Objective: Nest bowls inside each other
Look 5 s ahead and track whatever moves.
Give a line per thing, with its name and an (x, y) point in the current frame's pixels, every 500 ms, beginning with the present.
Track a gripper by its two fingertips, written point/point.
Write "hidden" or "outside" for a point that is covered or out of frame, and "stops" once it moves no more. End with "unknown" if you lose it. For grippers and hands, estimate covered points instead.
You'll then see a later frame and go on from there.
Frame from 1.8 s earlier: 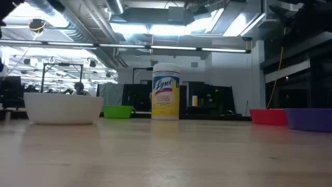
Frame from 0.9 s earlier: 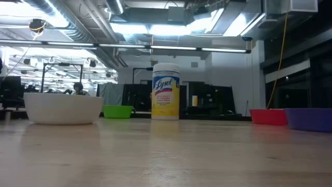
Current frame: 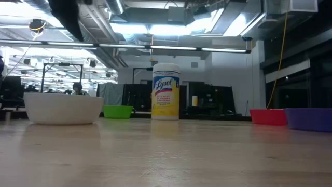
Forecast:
green bowl: (118, 112) (118, 112) (118, 112) (118, 112) (119, 108) (126, 89) (132, 69) (136, 15) (95, 10) (72, 66) hidden
robot's left gripper: (83, 44)/(83, 43) (109, 72)/(108, 71) (111, 93)/(109, 93) (109, 100)/(107, 100) (109, 103)/(107, 103) (110, 116)/(110, 116) (135, 75)/(135, 75) (138, 1)/(138, 1) (94, 2)/(94, 2) (65, 62)/(65, 62) (64, 85)/(64, 85)

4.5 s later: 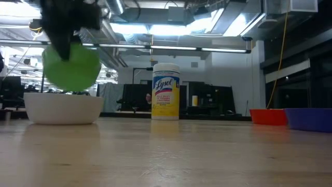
robot's left gripper: (65, 62)/(65, 62) (64, 85)/(64, 85) (68, 85)/(66, 82) (95, 66)/(93, 60) outside outside outside outside outside stops
robot's right gripper: outside outside outside outside outside (201, 37)/(205, 42) (236, 63)/(240, 64) (253, 94)/(260, 94) (255, 95)/(261, 94) (249, 96)/(256, 95) (260, 113)/(267, 113)

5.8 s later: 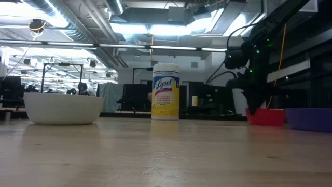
red bowl: (265, 117) (217, 84) hidden hidden hidden hidden hidden hidden hidden hidden hidden
robot's right gripper: (250, 114)/(250, 114) (206, 71)/(206, 72) outside outside outside outside outside outside outside outside outside

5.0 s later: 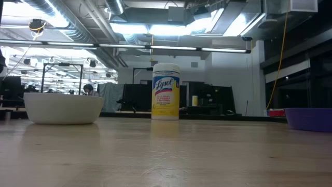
red bowl: hidden hidden hidden (148, 24) (116, 43) (91, 67) (81, 75) (72, 83) (64, 90) stops
robot's left gripper: outside outside outside (152, 24)/(152, 24) (117, 37)/(117, 37) (82, 69)/(82, 69) (74, 76)/(74, 76) (64, 90)/(64, 90) (62, 91)/(62, 90) (62, 88)/(60, 83) (61, 88)/(60, 87)
robot's right gripper: outside outside outside (185, 25)/(185, 28) (182, 21)/(183, 27) (181, 17)/(182, 26) (181, 17)/(182, 24) stops

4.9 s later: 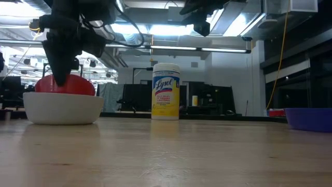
red bowl: (65, 91) (63, 92) (53, 95) (53, 95) hidden hidden hidden hidden hidden hidden hidden
large white bowl: (63, 109) (62, 109) (54, 108) stops
robot's left gripper: (60, 87)/(59, 84) (66, 84)/(65, 82) (53, 93)/(53, 93) (63, 88)/(62, 84) (59, 85)/(58, 85) (141, 32)/(142, 27) (171, 27)/(171, 20) (168, 32)/(168, 26) (146, 38)/(146, 33) (141, 38)/(140, 34) (140, 40)/(140, 35)
robot's right gripper: (181, 14)/(182, 23) (181, 13)/(182, 22) (181, 11)/(181, 21) (182, 13)/(182, 21) (182, 12)/(182, 21) (182, 12)/(182, 21) (210, 16)/(212, 26) (267, 72)/(276, 76) (290, 83)/(301, 83) (307, 108)/(317, 107) (307, 115)/(315, 115)

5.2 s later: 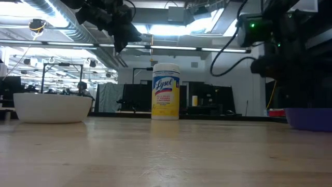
purple bowl: (313, 120) (313, 120) (313, 120) (236, 96) hidden hidden hidden hidden hidden hidden hidden
robot's left gripper: (140, 39)/(140, 35) (140, 39)/(140, 35) (140, 39)/(139, 34) (141, 39)/(140, 35) (144, 21)/(142, 16) outside outside outside outside outside outside
robot's right gripper: (298, 103)/(306, 103) (287, 98)/(296, 98) (289, 115)/(299, 115) (226, 94)/(226, 94) outside outside outside outside outside outside outside

